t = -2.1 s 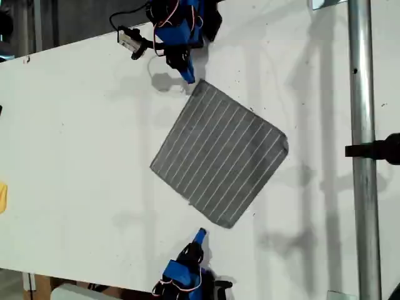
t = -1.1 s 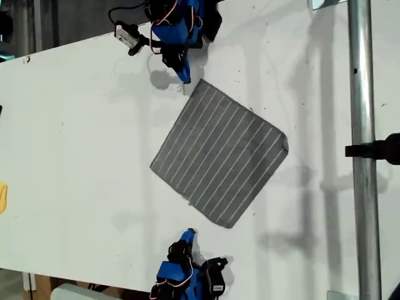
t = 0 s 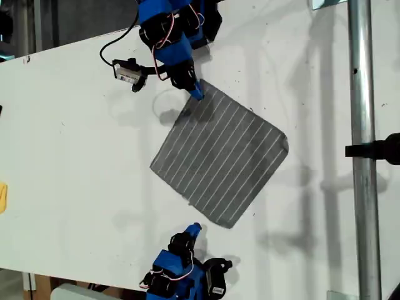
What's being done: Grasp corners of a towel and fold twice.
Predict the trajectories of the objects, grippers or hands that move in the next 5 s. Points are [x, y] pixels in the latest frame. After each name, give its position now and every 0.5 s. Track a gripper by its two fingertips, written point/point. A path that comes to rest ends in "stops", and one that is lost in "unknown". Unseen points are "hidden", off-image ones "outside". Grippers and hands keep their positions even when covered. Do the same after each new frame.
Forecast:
gray striped towel: [218, 153] [218, 153] [218, 153] [218, 153] [218, 153] [216, 151] [213, 148] [211, 145] stops
robot's left gripper: [197, 221]/[197, 221] [204, 219]/[204, 219] [209, 219]/[209, 219] [209, 219]/[209, 219] [209, 219]/[209, 219] [209, 219]/[209, 219] [208, 219]/[208, 219] [208, 219]/[208, 219] [209, 219]/[209, 219] [217, 211]/[210, 222] [224, 209]/[215, 221]
robot's right gripper: [198, 94]/[198, 94] [217, 110]/[217, 110] [244, 130]/[244, 130] [260, 136]/[274, 149] [266, 133]/[282, 143] [258, 119]/[274, 132] [249, 111]/[263, 125] [245, 112]/[252, 119] [244, 112]/[244, 112] stops

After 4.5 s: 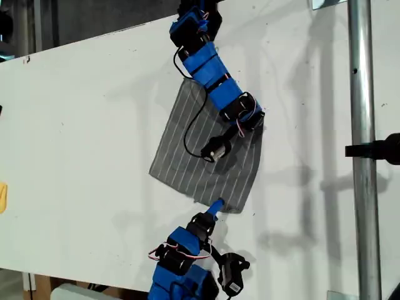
gray striped towel: [209, 145] [209, 145] [209, 145] [209, 145] [208, 144] [214, 150] [212, 150] [205, 145] [197, 141] [189, 139] [194, 137]
robot's left gripper: [217, 211]/[211, 221] [225, 208]/[216, 221] [230, 207]/[223, 220] [231, 208]/[225, 220] [232, 204]/[232, 205] [233, 211]/[233, 211] [221, 207]/[220, 208] [193, 194]/[192, 195] [168, 182]/[168, 182] [159, 181]/[159, 182] [172, 183]/[172, 183]
robot's right gripper: [244, 112]/[244, 113] [244, 113]/[245, 113] [245, 112]/[245, 113] [245, 112]/[245, 112] [245, 112]/[245, 112] [256, 120]/[256, 121] [245, 112]/[245, 112] [216, 98]/[217, 99] [186, 90]/[186, 90] [180, 94]/[180, 94] [194, 88]/[194, 89]

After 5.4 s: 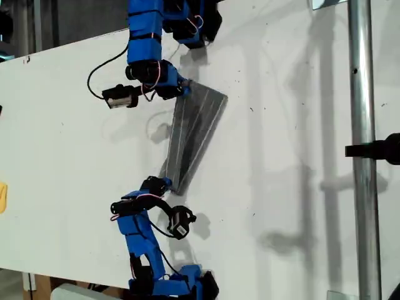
gray striped towel: [193, 132] [194, 138] [194, 140] [194, 141] [194, 142] [194, 142] [194, 144] [192, 146] [191, 149] [179, 151] [179, 136]
robot's left gripper: [169, 184]/[169, 185] [169, 185]/[169, 185] [177, 185]/[177, 186] [176, 199]/[170, 209] [180, 234]/[176, 242] [205, 234]/[204, 236] [212, 230]/[209, 233] [212, 230]/[209, 233] stops
robot's right gripper: [183, 76]/[183, 76] [195, 87]/[195, 87] [211, 93]/[211, 93] [202, 80]/[208, 94] [201, 53]/[200, 73] [214, 48]/[210, 68] [216, 70]/[210, 86] [216, 87]/[210, 103] [212, 97]/[207, 111] [181, 104]/[180, 106] [179, 82]/[179, 82]

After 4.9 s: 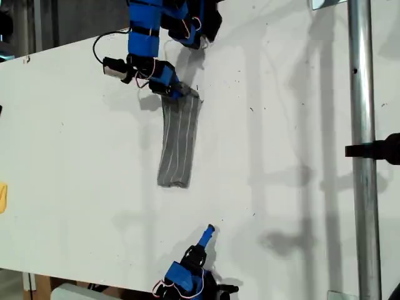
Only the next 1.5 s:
gray striped towel: [179, 136] [179, 142] [176, 150] [174, 157]
robot's right gripper: [179, 87]/[178, 88] [166, 113]/[166, 113] [159, 161]/[157, 170] [151, 152]/[148, 159]

